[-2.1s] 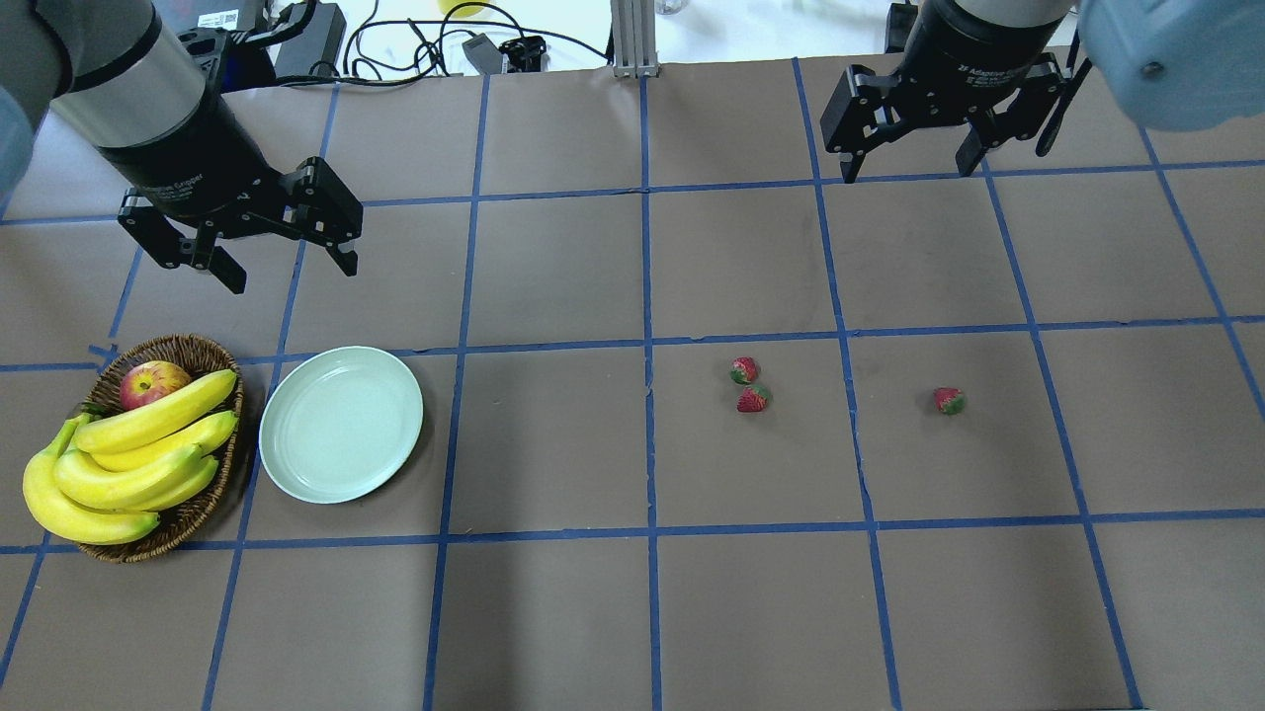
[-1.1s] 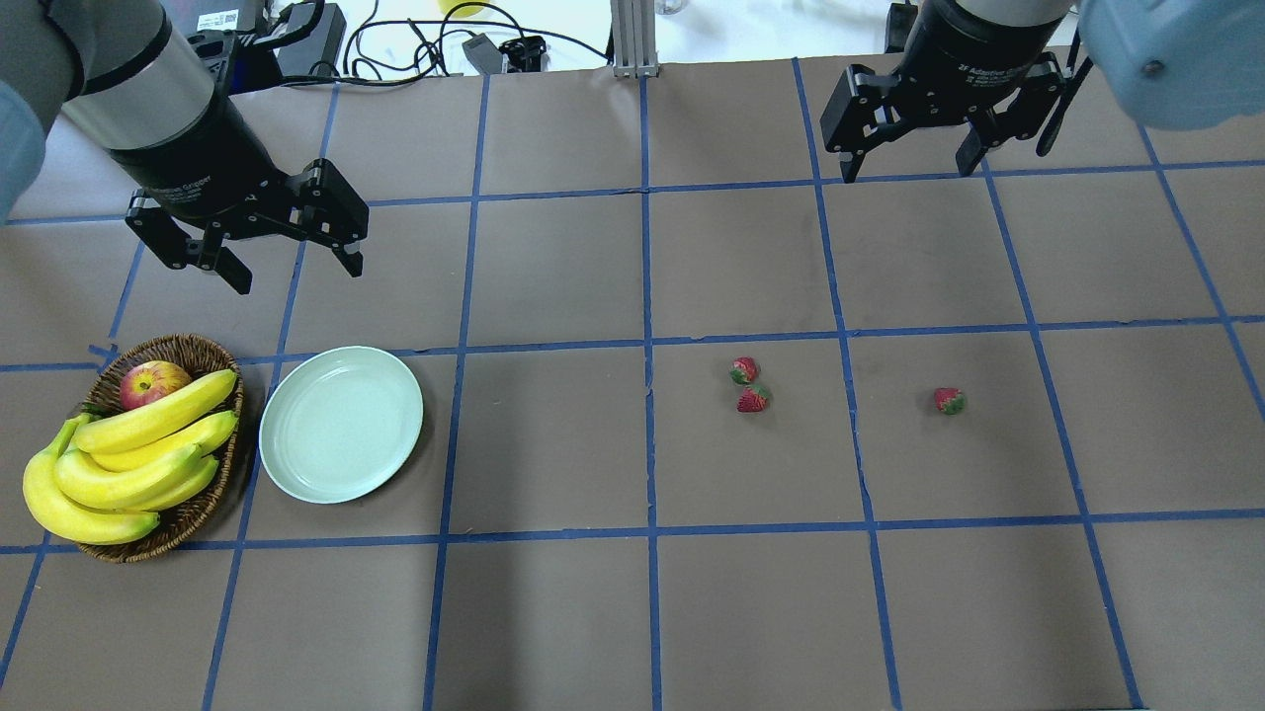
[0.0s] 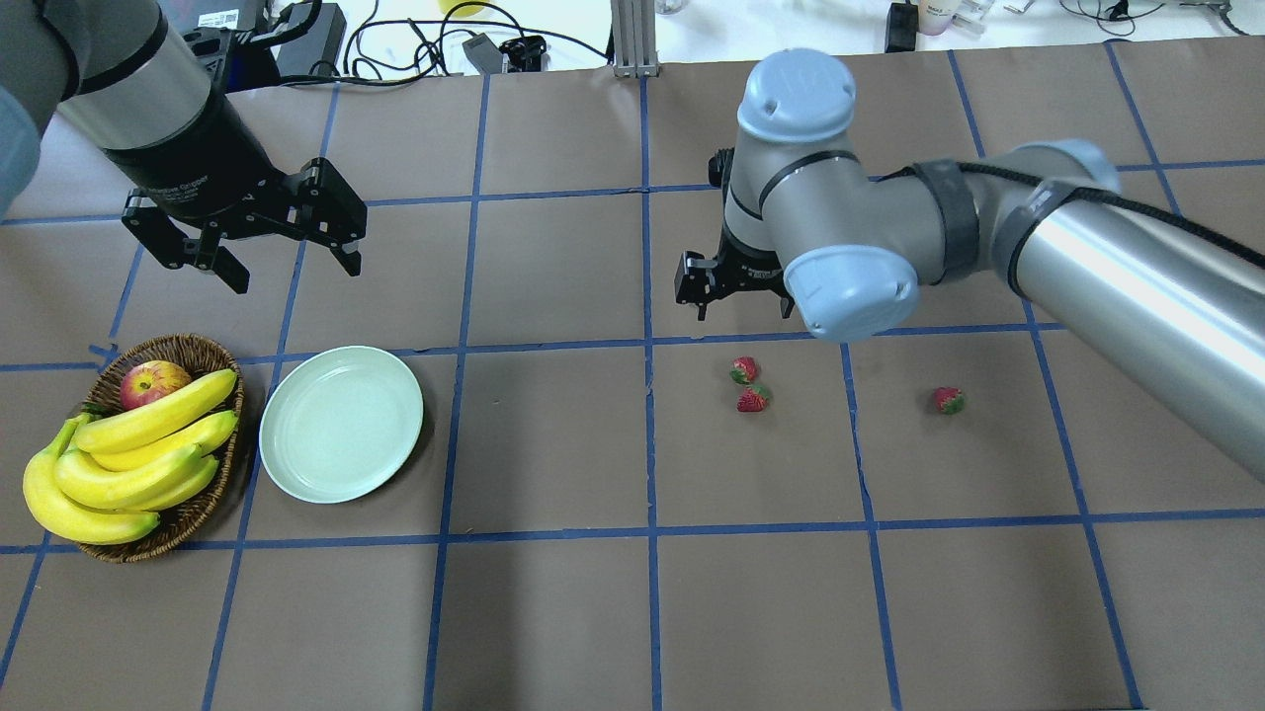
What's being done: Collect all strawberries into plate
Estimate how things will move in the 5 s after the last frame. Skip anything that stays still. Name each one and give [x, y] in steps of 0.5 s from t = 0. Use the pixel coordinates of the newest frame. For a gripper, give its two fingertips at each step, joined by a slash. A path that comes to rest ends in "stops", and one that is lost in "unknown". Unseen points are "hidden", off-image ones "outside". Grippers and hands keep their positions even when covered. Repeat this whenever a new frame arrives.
red strawberry: [743, 369] [743, 369] [743, 369] [741, 367] [706, 344] [610, 376] [549, 403] [538, 411] stops
robot's left gripper: [250, 286]/[353, 268] [253, 292]/[355, 275] [248, 295]/[351, 278] [253, 307]/[355, 290] [254, 307]/[356, 290] [254, 309]/[356, 292] [257, 314]/[358, 296] [253, 310]/[355, 292] stops
robot's right gripper: [705, 311]/[783, 310] [709, 352]/[780, 351] [712, 362]/[773, 360] [726, 370]/[755, 370] [679, 343]/[704, 346] [582, 373]/[607, 380] [538, 405]/[563, 411] [540, 388]/[604, 401] [643, 351]/[716, 353] [731, 379]/[803, 380] [723, 399]/[786, 402]

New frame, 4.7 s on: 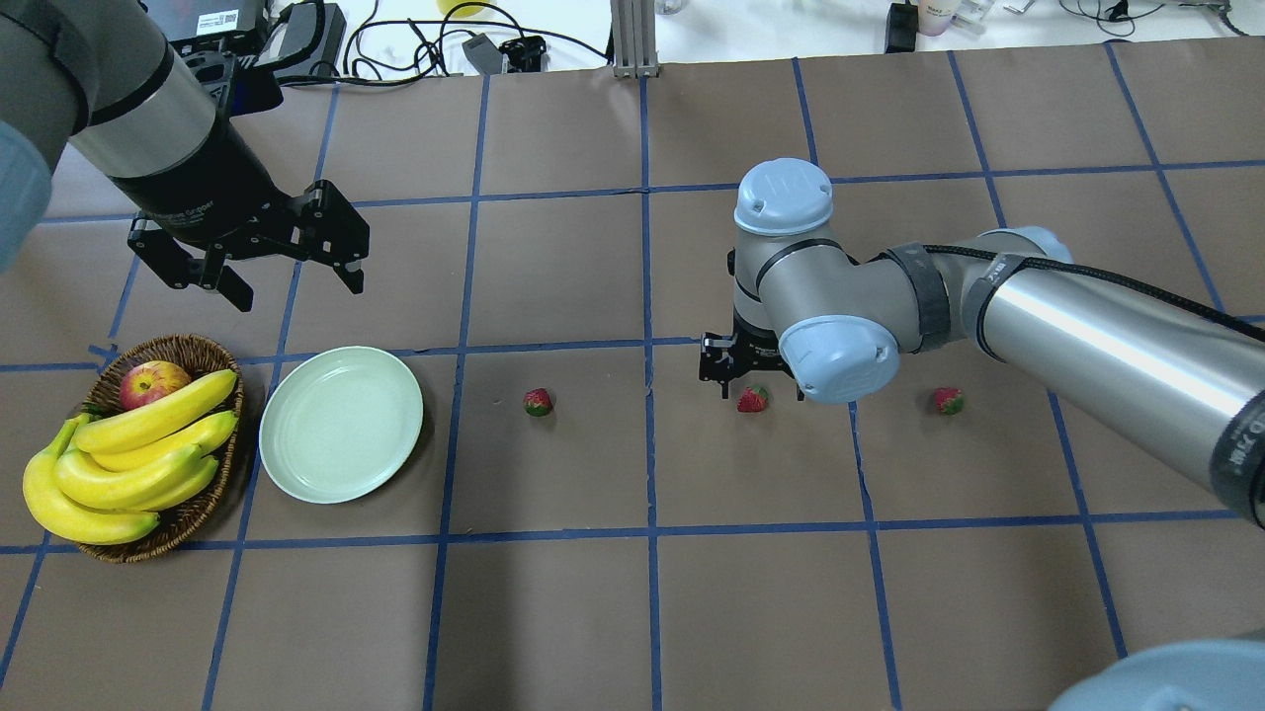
red strawberry: [753, 399] [736, 393] [719, 386] [655, 383] [584, 400] [561, 416] stops
robot's right gripper: [730, 390]/[799, 392] [726, 401]/[778, 404] [729, 402]/[755, 404] [644, 380]/[669, 388] [558, 407]/[583, 416] [535, 402]/[585, 420] [583, 338]/[655, 359] [767, 309]/[844, 316] [890, 353]/[965, 350] [905, 401]/[975, 397] [911, 405]/[962, 401]

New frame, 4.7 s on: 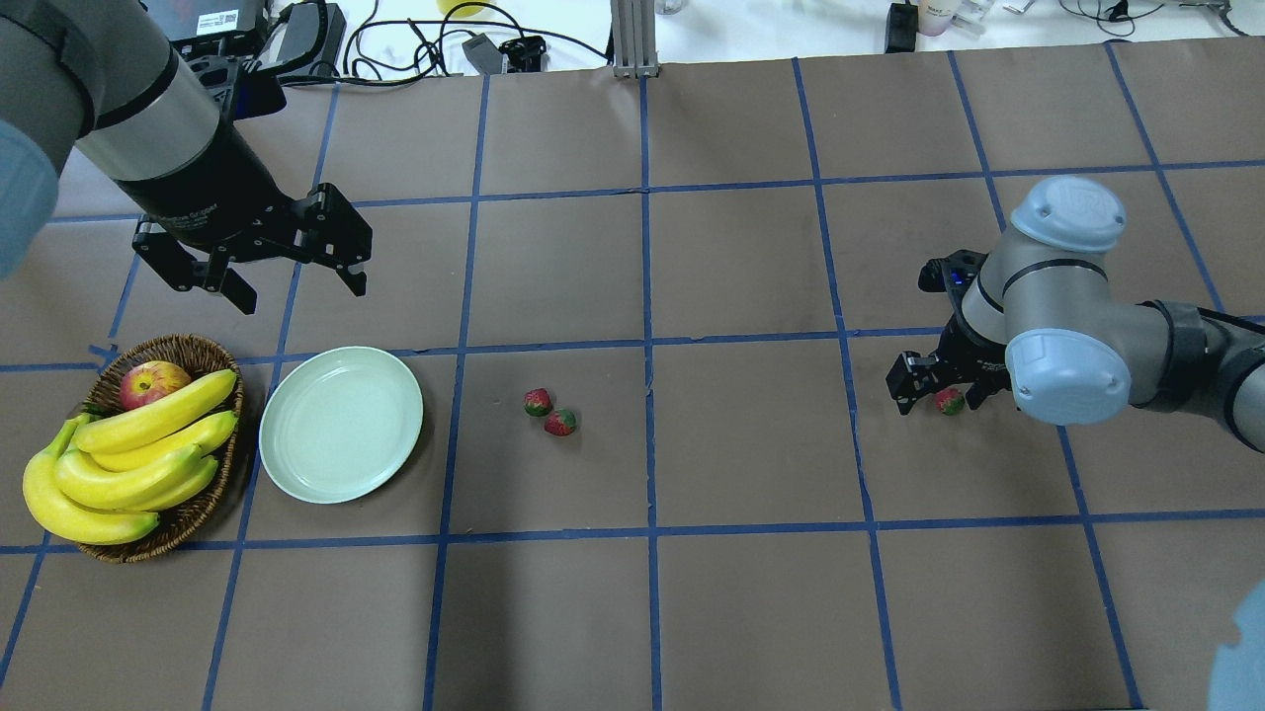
red strawberry: [947, 401] [941, 403] [906, 398] [803, 401] [647, 392] [581, 384] [570, 383] stops
robot's left gripper: [258, 306]/[359, 288] [257, 306]/[358, 288] [256, 306]/[357, 289] [256, 306]/[357, 289] [257, 307]/[358, 290] [258, 307]/[358, 290] [258, 307]/[359, 290] [255, 303]/[355, 285] [254, 293]/[354, 276] [254, 278]/[354, 262] [274, 286]/[370, 271]
robot's right gripper: [904, 405]/[973, 401] [919, 404]/[951, 401] [914, 397]/[939, 396] [760, 401]/[785, 404] [604, 388]/[628, 395] [563, 381]/[588, 388] [550, 370]/[615, 387] [584, 333]/[660, 348] [625, 257]/[717, 269] [724, 224]/[831, 222] [849, 197]/[951, 191]

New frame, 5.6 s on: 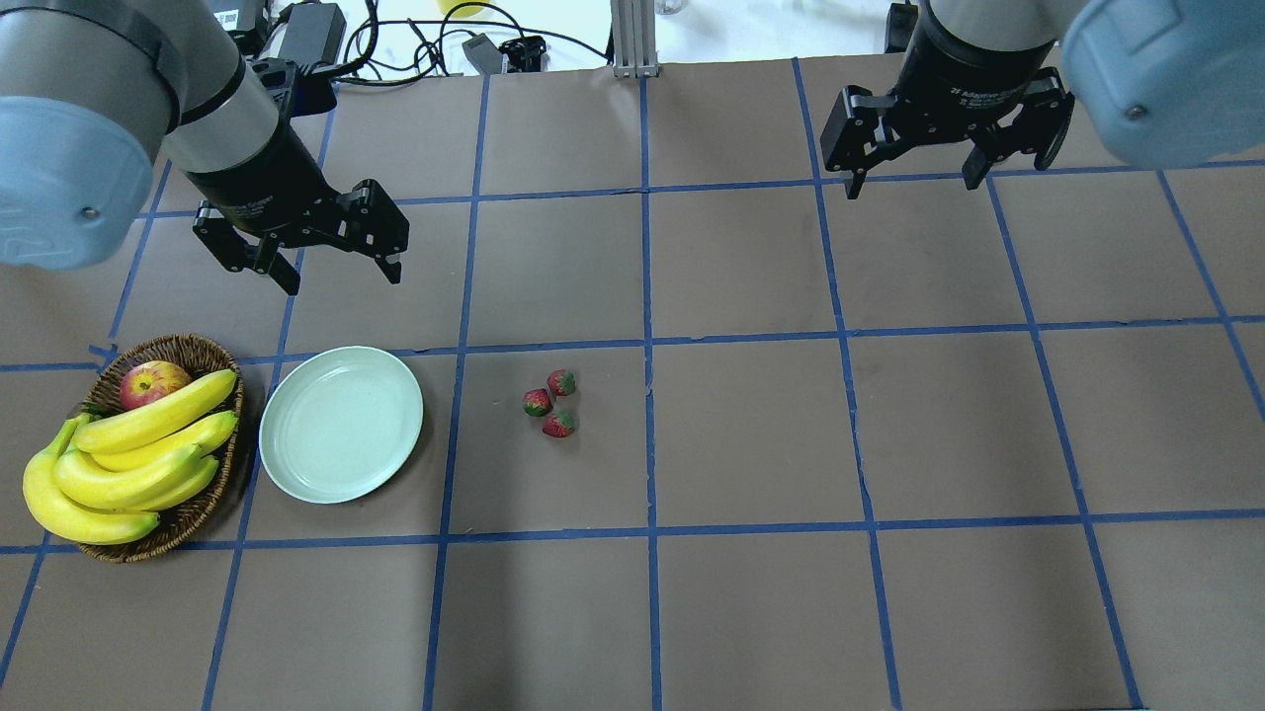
red strawberry: [561, 381] [561, 381] [561, 381] [561, 381] [561, 381] [561, 382] [561, 383] [561, 377] [516, 329] [430, 317] [333, 364]
robot's left gripper: [307, 288]/[400, 277] [342, 282]/[429, 274] [433, 293]/[509, 289] [493, 322]/[562, 320] [516, 357]/[582, 356] [523, 373]/[583, 373] [532, 381]/[590, 383] [551, 385]/[576, 386] [536, 341]/[562, 342] [392, 304]/[420, 303] [305, 366]/[333, 362]
robot's right gripper: [853, 183]/[962, 175] [843, 158]/[950, 152] stops

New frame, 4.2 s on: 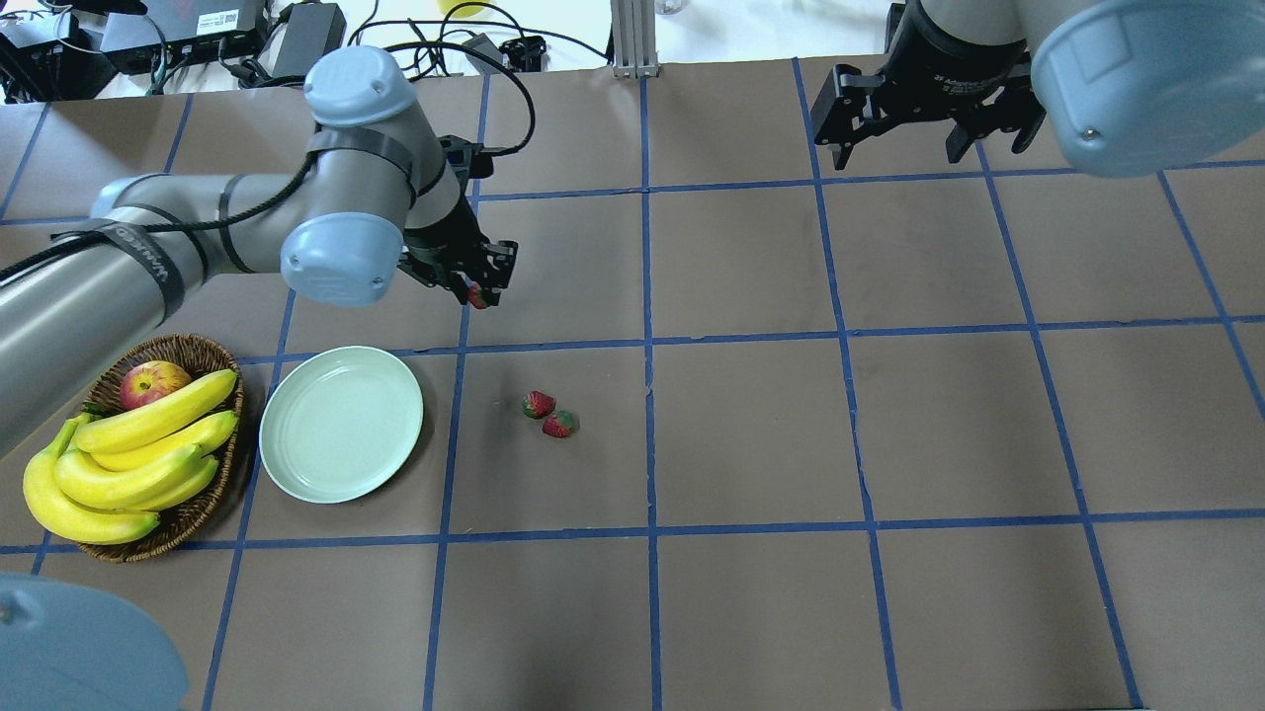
red strawberry: [538, 405] [538, 405] [538, 405] [538, 405] [538, 405] [538, 405] [538, 405] [538, 405] [538, 405] [530, 392] [521, 376]
red strawberry: [478, 294] [382, 341] [293, 385] [300, 404] stops
robot's left gripper: [477, 303]/[504, 303] [333, 335]/[361, 332] [282, 392]/[310, 387] [268, 408]/[323, 397] [315, 357]/[389, 346] [428, 359]/[500, 338] [490, 377]/[563, 371] [500, 385]/[567, 396] [503, 394]/[570, 401] [507, 406]/[570, 403] [525, 416]/[550, 414]

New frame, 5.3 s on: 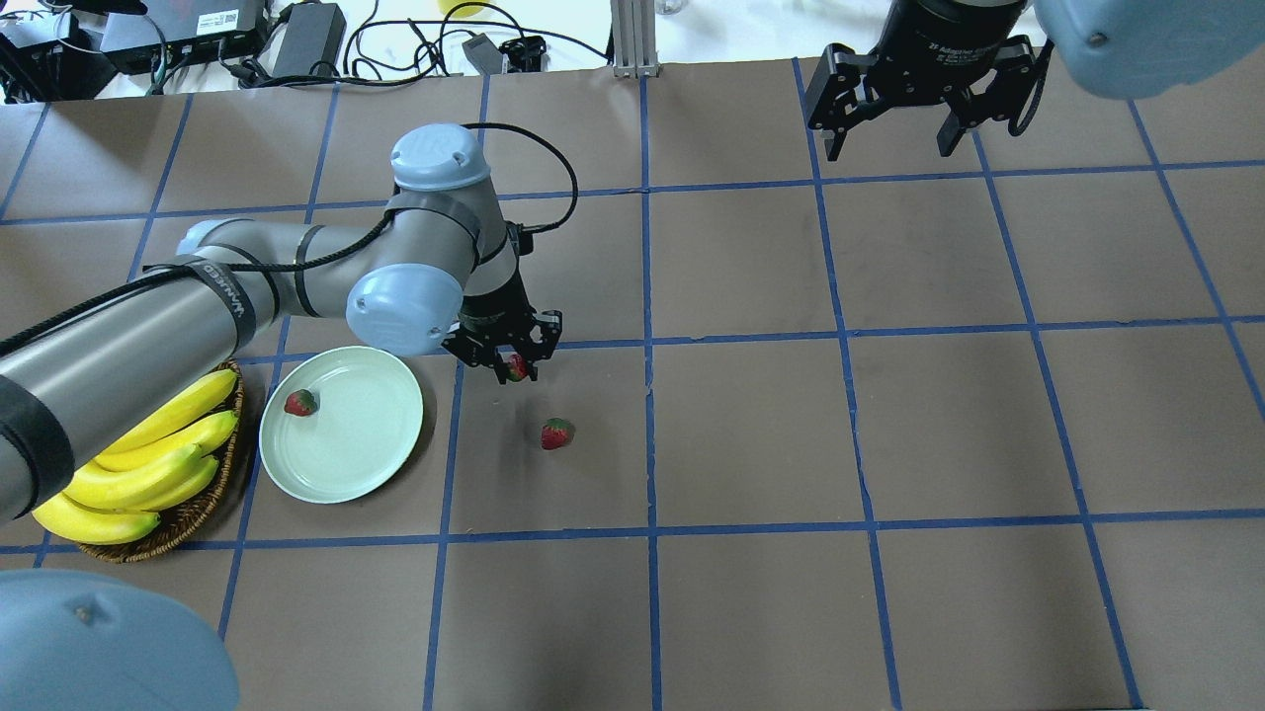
red strawberry: [514, 365] [433, 331] [323, 370] [318, 386] [326, 383] [334, 377] [336, 375] hidden hidden hidden [336, 375]
red strawberry: [555, 433] [555, 433] [555, 433] [555, 433] [555, 433] [555, 433] [555, 433] [555, 433] [555, 433] [518, 392] [470, 346]
robot's left gripper: [509, 385]/[535, 382] [387, 344]/[414, 341] [305, 390]/[333, 386] [290, 399]/[341, 391] [346, 366]/[420, 353] [466, 372]/[538, 373] [512, 409]/[582, 416] [524, 425]/[588, 433] [537, 435]/[579, 440] [536, 395]/[559, 397] [394, 345]/[419, 347]

